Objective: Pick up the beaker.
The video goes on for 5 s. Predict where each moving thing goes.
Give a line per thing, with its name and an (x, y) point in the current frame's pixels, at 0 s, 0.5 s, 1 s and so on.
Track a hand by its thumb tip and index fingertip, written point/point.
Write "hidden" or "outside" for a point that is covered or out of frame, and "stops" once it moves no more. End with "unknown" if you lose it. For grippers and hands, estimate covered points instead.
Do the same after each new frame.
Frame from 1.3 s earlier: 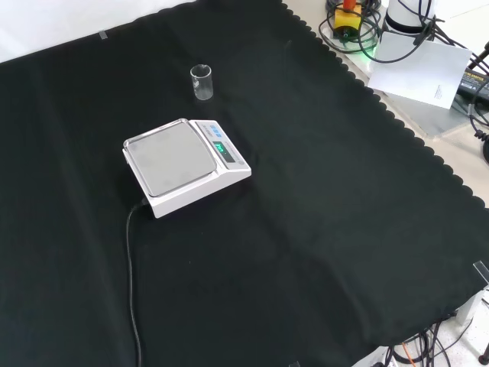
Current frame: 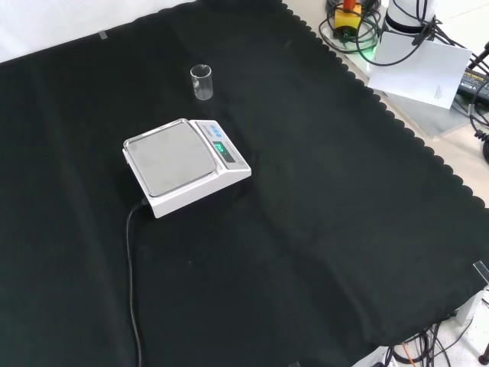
white five-fingered robot hand: outside (237, 11)/(190, 2) (219, 28)/(171, 19) (208, 38)/(163, 30) (201, 37)/(157, 30) (198, 54)/(158, 49) (197, 69)/(160, 66) (203, 76)/(166, 75) (208, 76)/(173, 75) (215, 84)/(174, 84) (222, 93)/(175, 93)

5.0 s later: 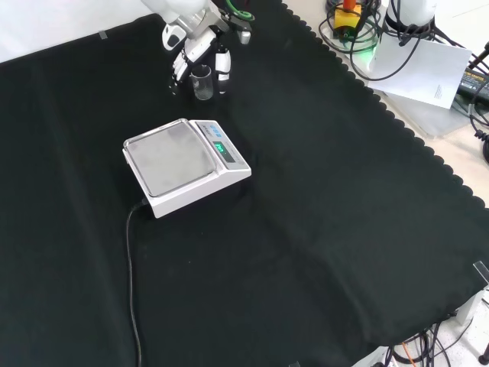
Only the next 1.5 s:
clear glass beaker: (202, 83) (203, 79) (200, 69) (199, 61)
white five-fingered robot hand: (222, 93)/(175, 93) (213, 85)/(190, 89) (211, 76)/(187, 80) (209, 67)/(186, 72)

